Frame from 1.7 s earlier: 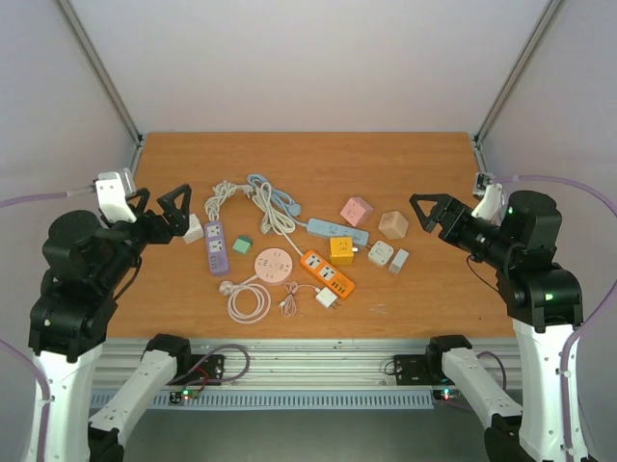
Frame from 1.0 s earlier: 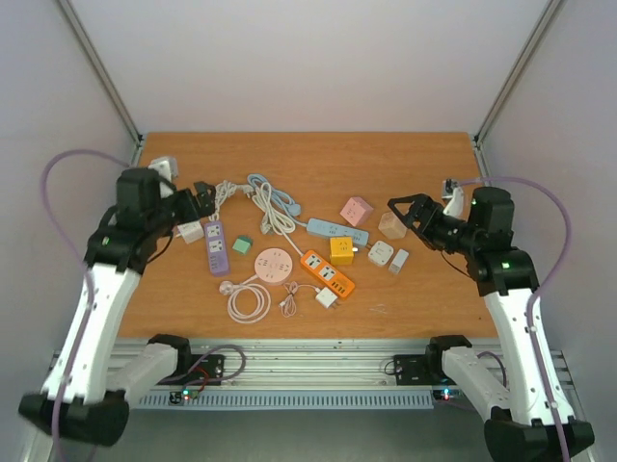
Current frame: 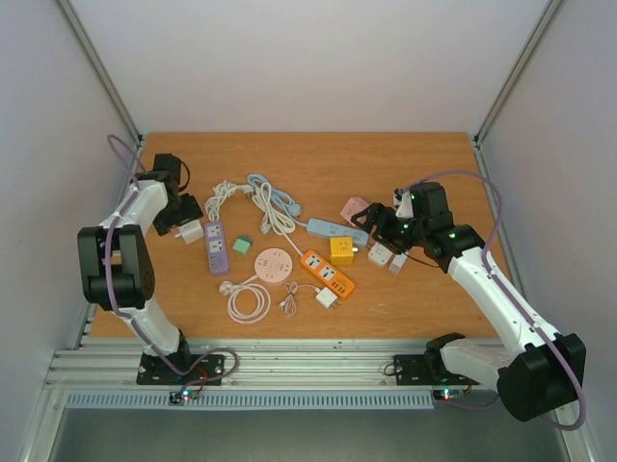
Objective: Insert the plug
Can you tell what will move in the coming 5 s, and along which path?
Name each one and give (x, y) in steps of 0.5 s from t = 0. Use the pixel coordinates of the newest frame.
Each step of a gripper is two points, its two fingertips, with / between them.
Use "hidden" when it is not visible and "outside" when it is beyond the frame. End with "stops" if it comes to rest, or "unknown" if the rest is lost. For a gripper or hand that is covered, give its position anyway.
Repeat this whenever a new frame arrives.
white cube adapter: (190, 229) (206, 214) (222, 200) (238, 185) (238, 194) (237, 200) (236, 203) (242, 201) (247, 210) (241, 222) (239, 221)
robot's left gripper: (171, 229)/(196, 218) (179, 229)/(197, 222) (196, 202)/(213, 192) (226, 189)/(236, 181) (228, 199)/(236, 193) (229, 214)/(236, 207) (224, 215)/(229, 201) (231, 221)/(239, 197) (230, 224)/(243, 207) (232, 226)/(241, 214) (231, 226)/(240, 213)
robot's right gripper: (350, 223)/(372, 225) (349, 222)/(371, 224) (332, 228)/(356, 225) (283, 231)/(306, 215) (240, 235)/(259, 203) (227, 234)/(246, 202) (220, 220)/(239, 193) (228, 222)/(239, 199) (249, 227)/(249, 201) (243, 238)/(237, 212) (240, 236)/(233, 203)

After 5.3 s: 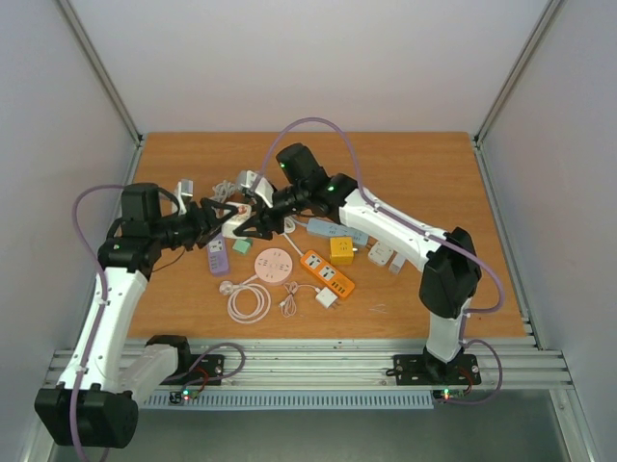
white cube adapter: (237, 220) (231, 226) (214, 220) (214, 224) (213, 221) (216, 223) (222, 228) (223, 230) (227, 233) stops
purple power strip: (216, 247) (216, 247) (216, 247) (216, 247) (216, 247) (220, 250) (229, 257) (231, 258) (235, 260) stops
robot's left gripper: (226, 222)/(237, 210) (191, 232)/(215, 213) (153, 240)/(186, 222) (154, 240)/(188, 222) (159, 242)/(193, 224) (163, 243)/(196, 225) (168, 246)/(200, 228) (175, 249)/(196, 228) (192, 245)/(207, 224) (215, 241)/(225, 224) (222, 240)/(229, 227)
robot's right gripper: (238, 235)/(233, 208) (233, 238)/(228, 215) (215, 230)/(211, 210) (217, 235)/(211, 216) (216, 231)/(211, 211) (220, 234)/(214, 215) (227, 241)/(220, 222) (229, 241)/(220, 222) (237, 242)/(226, 225) (238, 243)/(227, 225) (242, 246)/(230, 223)

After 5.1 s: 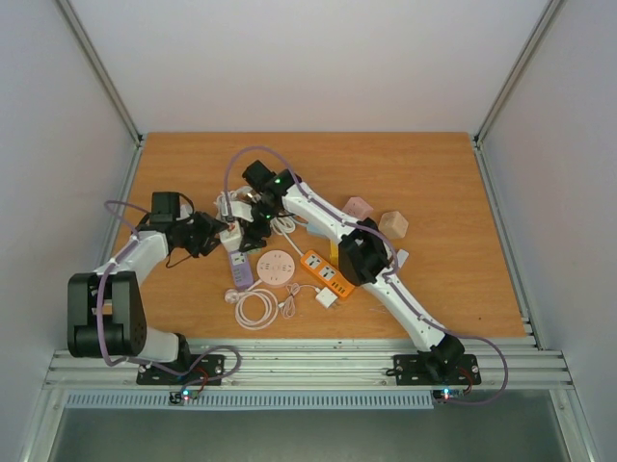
white cube adapter: (230, 236) (231, 236) (231, 236) (231, 235) (228, 228) (226, 219) stops
purple power strip: (237, 262) (237, 262) (237, 262) (236, 260) (232, 253) (228, 244) stops
robot's left gripper: (222, 240)/(229, 227) (209, 235)/(226, 217) (213, 243)/(244, 230) (223, 240)/(240, 233) (217, 226)/(236, 223) (217, 222)/(237, 221) (217, 223)/(237, 221) (202, 218)/(237, 212) (199, 220)/(232, 216) (209, 232)/(240, 231) (216, 231)/(246, 228)
robot's right gripper: (245, 249)/(233, 224) (255, 241)/(250, 207) (284, 209)/(310, 182) (304, 228)/(335, 212) (305, 245)/(336, 231) (306, 253)/(337, 238) (308, 254)/(338, 238) (302, 249)/(332, 232) (300, 246)/(327, 228) (324, 244)/(352, 229) (329, 250)/(351, 239)

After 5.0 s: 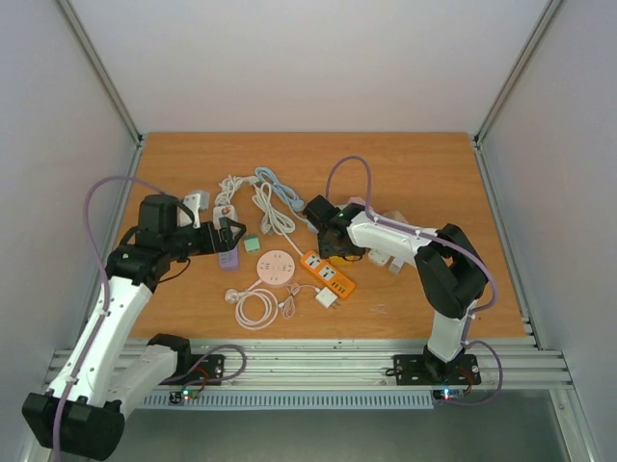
yellow cube adapter: (341, 250) (333, 243) (322, 230) (307, 210) (294, 201) (292, 209) (292, 226) (290, 243) (287, 246) (306, 234) (328, 220)
robot's left gripper: (216, 231)/(246, 228) (222, 231)/(250, 227) (238, 224)/(260, 218) (261, 211)/(270, 198) (285, 206)/(282, 187) (289, 208)/(287, 196) (287, 230)/(293, 220) (285, 244)/(293, 237) (284, 246)/(292, 240) (247, 244)/(271, 236) (207, 241)/(240, 236)
robot's right gripper: (329, 250)/(351, 239) (327, 247)/(347, 238) (311, 225)/(330, 224) (306, 201)/(318, 204) (295, 194)/(302, 197) (291, 200)/(300, 202) (298, 235)/(308, 200) (290, 258)/(285, 216) (289, 257)/(284, 231) (300, 246)/(297, 221) (327, 224)/(329, 204)

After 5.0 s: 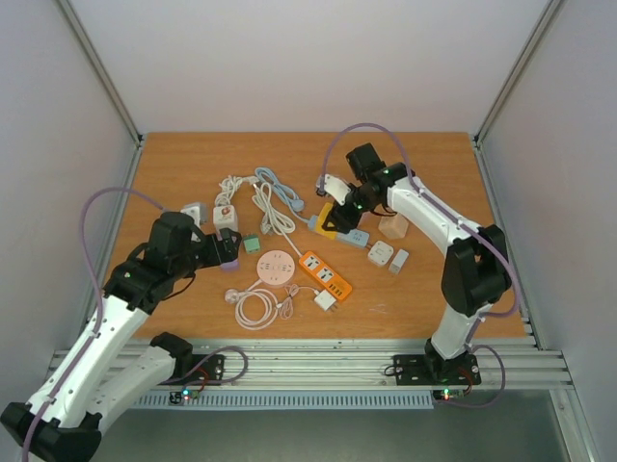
yellow cube adapter: (328, 220) (334, 218) (335, 218) (335, 218) (337, 218) (334, 217) (324, 210) (317, 202) (314, 201) stops
light blue power strip: (338, 232) (338, 232) (338, 232) (338, 232) (342, 232) (338, 229) (327, 220) (320, 213) (317, 212) stops
robot's left gripper: (207, 241)/(241, 236) (200, 241)/(236, 238) (201, 241)/(237, 238) (201, 245)/(237, 241) (199, 253)/(234, 249) (190, 253)/(227, 250) stops
robot's right gripper: (327, 225)/(328, 205) (332, 225)/(333, 205) (332, 222)/(333, 202) (332, 223)/(332, 204) (336, 223)/(336, 204) (334, 226)/(335, 208) (311, 208)/(319, 192) (307, 202)/(318, 187) (306, 204)/(319, 191) stops

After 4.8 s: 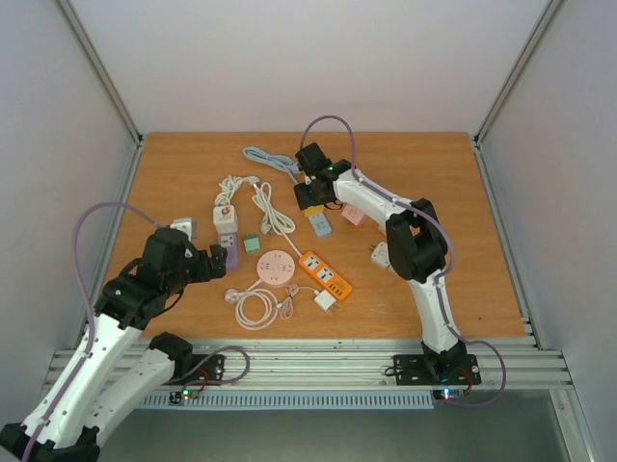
pink cube adapter: (357, 211) (357, 211) (357, 211) (357, 211) (358, 213) (360, 218) (337, 218) (303, 227) (297, 229) (298, 233) (299, 241)
robot's left gripper: (189, 254)/(226, 251) (187, 254)/(225, 251) (186, 254)/(224, 251) (186, 254)/(224, 250) (186, 254)/(224, 251) (190, 255)/(227, 252) (237, 243)/(263, 241) (268, 228)/(286, 228) (279, 229)/(292, 231) (285, 231)/(294, 233) (291, 241)/(294, 243)
robot's right gripper: (304, 204)/(319, 193) (306, 214)/(331, 197) (333, 183)/(363, 173) (345, 190)/(377, 188) (346, 203)/(374, 204) (351, 208)/(372, 211) (332, 202)/(354, 207) (289, 219)/(309, 226) (283, 219)/(301, 227) (284, 219)/(310, 225) (309, 239)/(326, 215)

